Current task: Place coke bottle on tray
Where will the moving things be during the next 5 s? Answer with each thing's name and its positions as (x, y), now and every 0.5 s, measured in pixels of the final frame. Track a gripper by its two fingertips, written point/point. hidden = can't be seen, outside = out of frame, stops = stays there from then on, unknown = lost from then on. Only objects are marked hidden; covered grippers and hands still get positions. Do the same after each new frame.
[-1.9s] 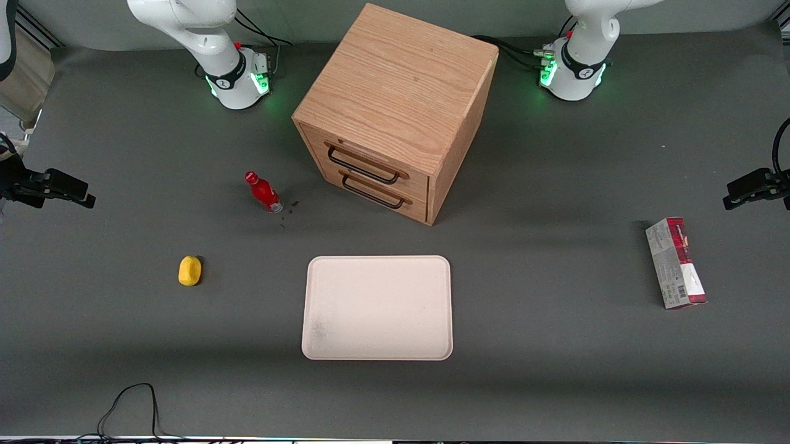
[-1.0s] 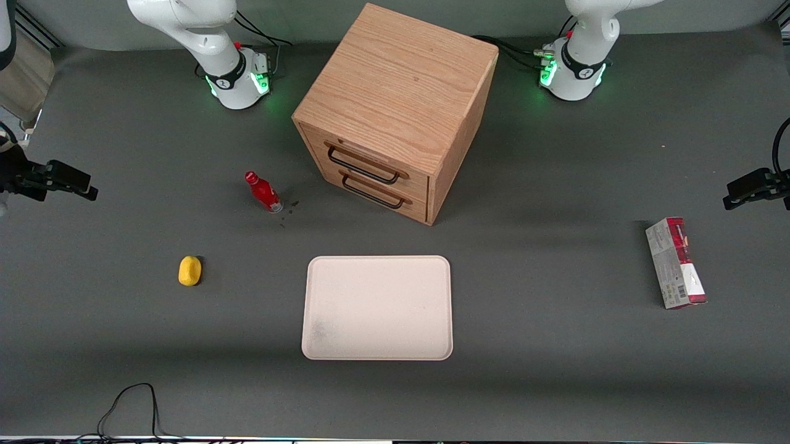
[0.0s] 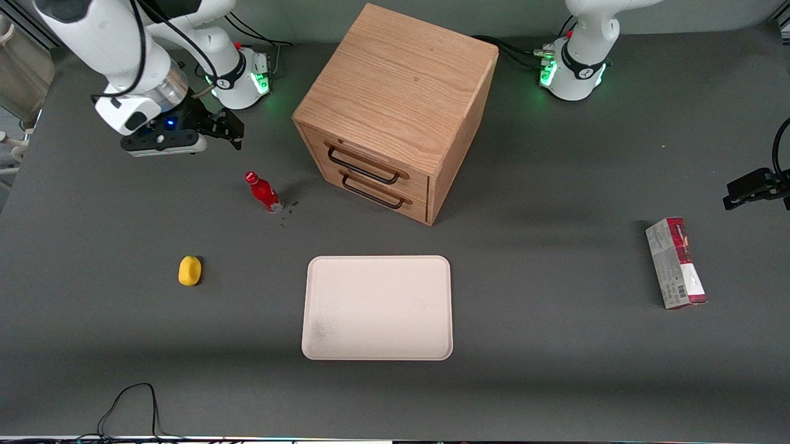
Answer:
red coke bottle: (264, 194) (264, 194) (264, 194) (264, 194) (264, 194) (264, 194) (264, 194) (242, 184) (224, 188) (210, 198) (236, 252)
left gripper: (238, 148)/(241, 141) (234, 137)/(237, 130) (248, 154)/(251, 147) (263, 171)/(265, 164) (263, 179)/(266, 171) (260, 186)/(264, 177) (257, 187)/(261, 180) (233, 176)/(236, 169) (211, 178)/(215, 170) (193, 185)/(197, 176) (224, 244)/(227, 235)

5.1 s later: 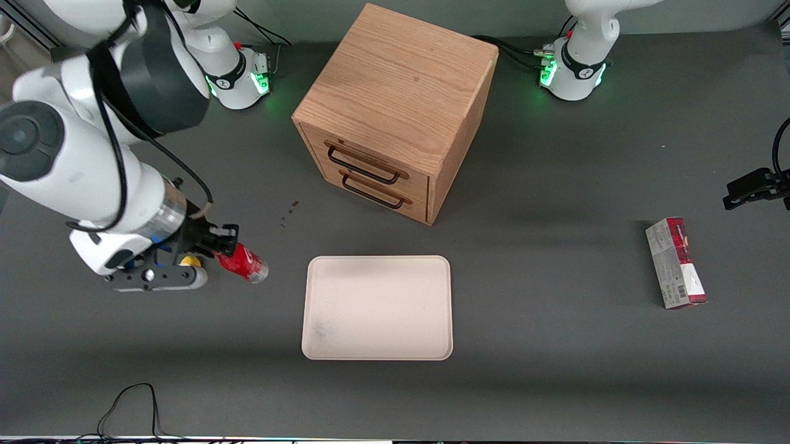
red coke bottle: (242, 263) (286, 280) (306, 304) (309, 310) (313, 316) stops
left gripper: (231, 255)/(233, 247) (280, 270)/(282, 263) (302, 298)/(303, 290) (307, 307)/(309, 298) (313, 315)/(314, 305) (305, 302)/(306, 292) (276, 257)/(279, 247) (190, 225)/(193, 215) (122, 206)/(125, 197) (110, 201)/(113, 192) (102, 197)/(106, 188)

